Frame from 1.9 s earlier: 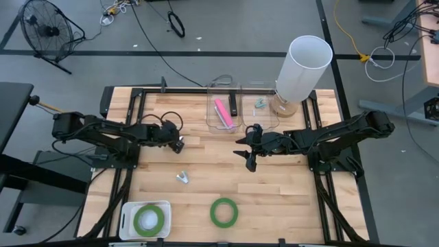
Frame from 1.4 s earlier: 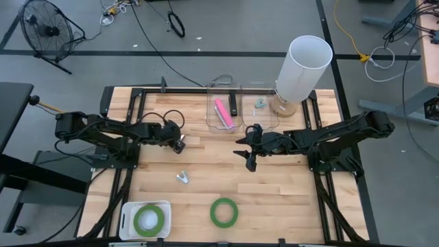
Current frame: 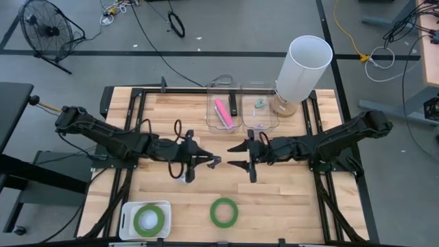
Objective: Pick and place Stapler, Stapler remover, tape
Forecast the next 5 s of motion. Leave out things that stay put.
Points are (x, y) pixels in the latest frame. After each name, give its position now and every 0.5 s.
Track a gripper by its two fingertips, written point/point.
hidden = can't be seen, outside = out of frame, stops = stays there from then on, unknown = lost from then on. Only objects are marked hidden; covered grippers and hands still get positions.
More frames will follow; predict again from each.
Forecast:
black staple remover: (215, 162) (216, 163) (217, 164) (217, 164) (217, 163) (217, 161) (236, 129) (252, 104) (256, 110) (259, 113) hidden
robot's left gripper: (213, 156)/(213, 158) (214, 156)/(214, 159) (216, 157)/(216, 160) (216, 157)/(216, 160) (216, 155)/(216, 160) (213, 153)/(213, 161) (205, 154)/(205, 161) (206, 152)/(207, 159) (206, 152)/(207, 159) (206, 152)/(207, 159) (204, 156)/(205, 164)
robot's right gripper: (228, 162)/(228, 151) (221, 166)/(220, 152) (220, 166)/(220, 152) (221, 165)/(220, 157) (220, 162)/(220, 160) (222, 160)/(222, 158) (238, 134)/(239, 132) (256, 99)/(257, 98) (259, 100)/(260, 99) (255, 103)/(262, 98) (241, 114)/(246, 108)

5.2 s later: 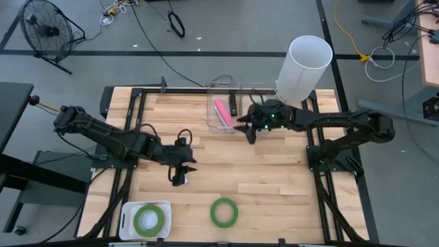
light blue staple remover: (182, 178) (182, 178) (182, 178) (184, 178) (186, 179) (186, 186) (186, 189) (186, 189) hidden hidden hidden
robot's left gripper: (197, 163)/(197, 170) (184, 164)/(185, 170) (183, 165)/(184, 171) (185, 168)/(185, 174) (189, 172)/(189, 176) (188, 174)/(188, 174) (189, 172)/(189, 173) (187, 174)/(188, 178) (181, 183)/(184, 191) (181, 183)/(185, 191) (184, 179)/(188, 187)
robot's right gripper: (235, 126)/(237, 120) (231, 162)/(229, 153) (234, 174)/(230, 164) stops

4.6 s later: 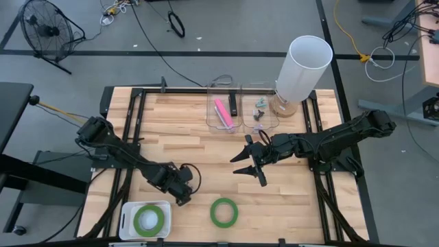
light blue staple remover: hidden hidden hidden hidden hidden hidden (224, 149) (226, 151) (227, 151) (228, 150) (236, 136)
robot's left gripper: (182, 181)/(186, 190) (184, 179)/(188, 187) (184, 180)/(188, 187) (188, 182)/(188, 184) (205, 168)/(205, 170) (218, 144)/(219, 146) (223, 139)/(224, 141) (228, 142)/(228, 144) (228, 143)/(228, 145) (226, 139)/(228, 143) (223, 133)/(225, 137)
robot's right gripper: (233, 172)/(231, 162) (233, 173)/(231, 162) (233, 173)/(231, 163) (233, 173)/(231, 162) (233, 172)/(231, 163) (232, 168)/(230, 158) (229, 157)/(230, 147) (223, 158)/(224, 147) (224, 151)/(224, 151) (223, 151)/(223, 151) (225, 148)/(225, 148)

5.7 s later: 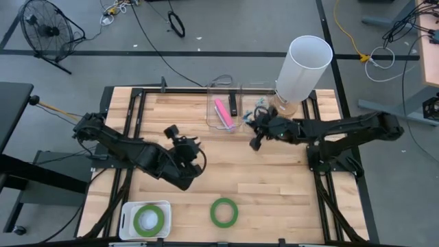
light blue staple remover: (248, 115) (260, 102) (260, 108) hidden hidden hidden hidden hidden hidden (258, 121) (258, 121)
robot's left gripper: (198, 138)/(200, 142) (186, 143)/(188, 147) (185, 146)/(188, 150) (185, 145)/(188, 149) (195, 158)/(197, 162) (211, 170)/(212, 174) (217, 188)/(218, 192) (216, 204)/(216, 208) (217, 204)/(218, 208) (220, 200)/(220, 204) (220, 207)/(222, 213)
robot's right gripper: (245, 124)/(245, 124) (258, 103)/(258, 103) (262, 101)/(262, 101) (262, 101)/(265, 99) (251, 111)/(255, 106) (243, 128)/(245, 122) (241, 139)/(243, 133) (241, 139)/(243, 133) (237, 141)/(239, 134) stops

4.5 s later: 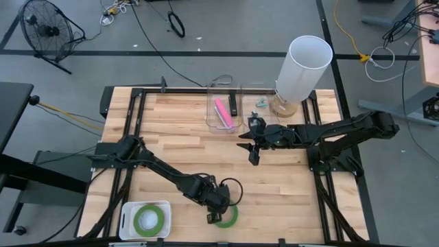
green tape roll: (224, 213) (224, 213) (224, 213) (223, 213) (209, 213) (195, 214) (173, 224) (153, 224) (145, 217) stops
robot's left gripper: (219, 201)/(220, 205) (220, 206)/(222, 212) (216, 200)/(220, 209) (217, 200)/(220, 210) (217, 202)/(218, 206) (201, 197)/(201, 201) (170, 212)/(172, 216) (140, 213)/(143, 217) (135, 208)/(138, 212) (138, 205)/(142, 210) (138, 208)/(143, 213)

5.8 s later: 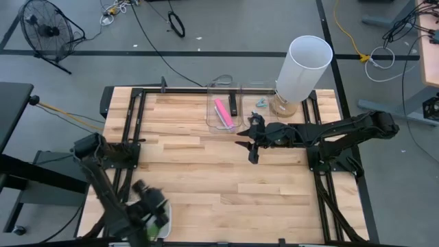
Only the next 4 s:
robot's left gripper: (160, 191)/(167, 200) (203, 148)/(210, 157) (238, 153)/(242, 162) (234, 142)/(238, 150) (224, 129)/(227, 137) (215, 125)/(216, 133) (187, 138)/(189, 145) (174, 136)/(174, 142) (166, 126)/(165, 132)
robot's right gripper: (236, 142)/(237, 135) (230, 153)/(229, 145) (228, 161)/(227, 152) (235, 150)/(235, 141) (271, 146)/(270, 138) (277, 139)/(277, 132) (278, 138)/(278, 131) (276, 136)/(277, 129) (274, 142)/(275, 134)

